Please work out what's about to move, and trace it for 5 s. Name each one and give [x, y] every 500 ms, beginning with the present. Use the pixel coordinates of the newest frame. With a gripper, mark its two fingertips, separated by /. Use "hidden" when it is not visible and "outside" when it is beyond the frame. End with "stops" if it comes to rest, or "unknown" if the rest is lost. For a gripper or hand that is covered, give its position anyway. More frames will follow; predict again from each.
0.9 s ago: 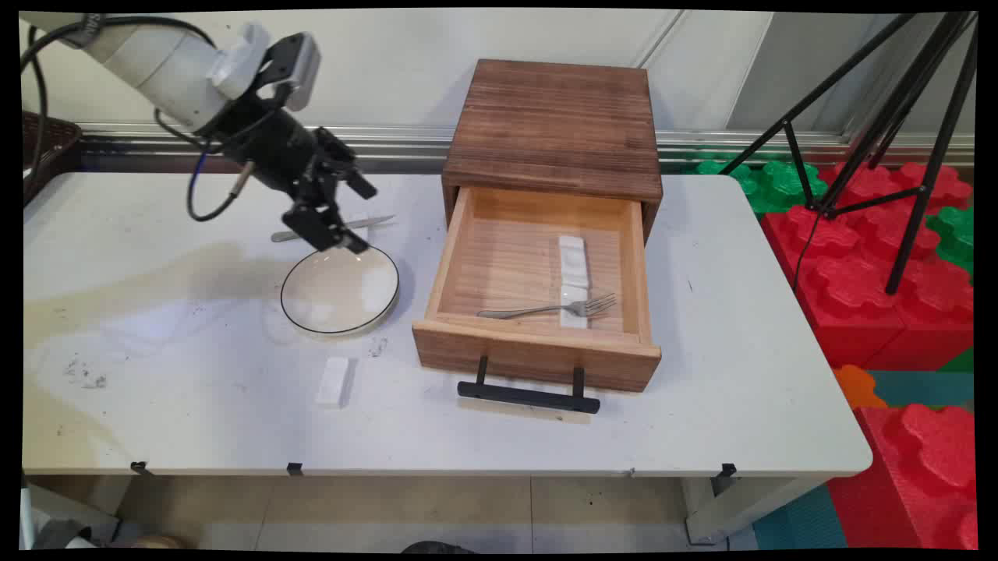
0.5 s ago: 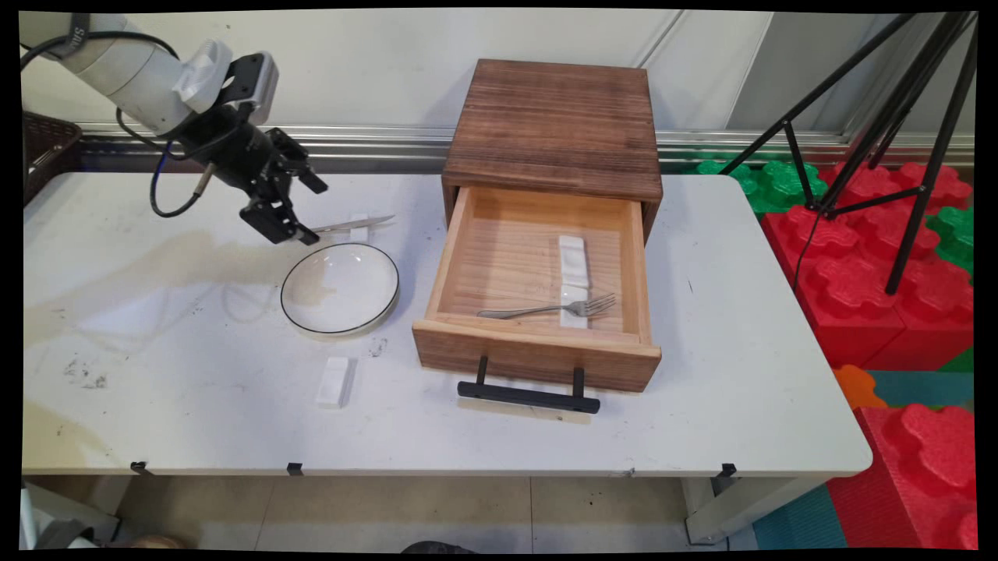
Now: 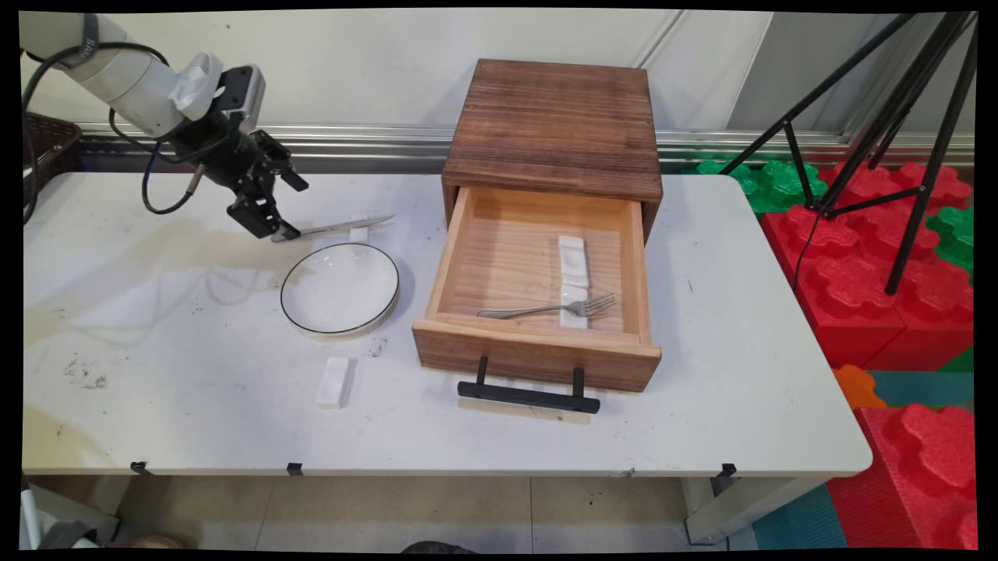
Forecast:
silver table knife: [332, 228] [332, 228] [332, 228] [332, 228] [332, 228] [332, 227] [332, 226] [332, 215] [347, 198] [362, 181] [393, 173]
black robot gripper: [296, 235]/[304, 187] [285, 238]/[294, 193] [292, 242]/[301, 198] [308, 242]/[316, 200] [318, 245]/[324, 207] [326, 235]/[331, 224] [327, 231]/[331, 223] [327, 220]/[330, 212] [341, 204]/[345, 196] [355, 189]/[359, 180] [385, 181]/[389, 172]

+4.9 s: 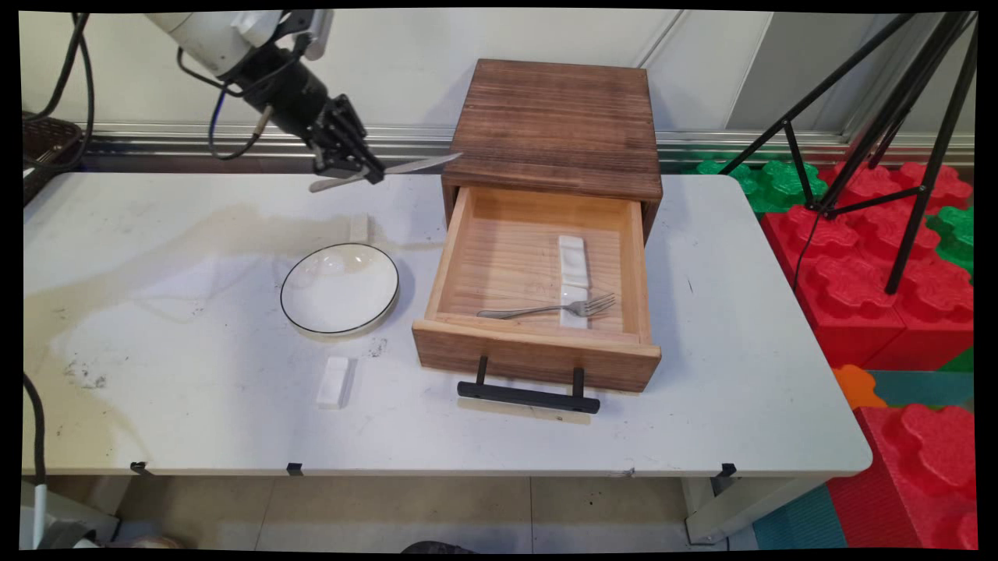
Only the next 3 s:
silver table knife: [385, 171] [442, 186] [499, 201] [544, 221] [556, 244] [556, 255] [554, 260]
black robot gripper: [377, 179]/[382, 170] [433, 194]/[438, 184] [489, 210]/[493, 199] [535, 229]/[540, 218] [550, 252]/[554, 241] [549, 262]/[552, 252] [546, 266]/[549, 257]

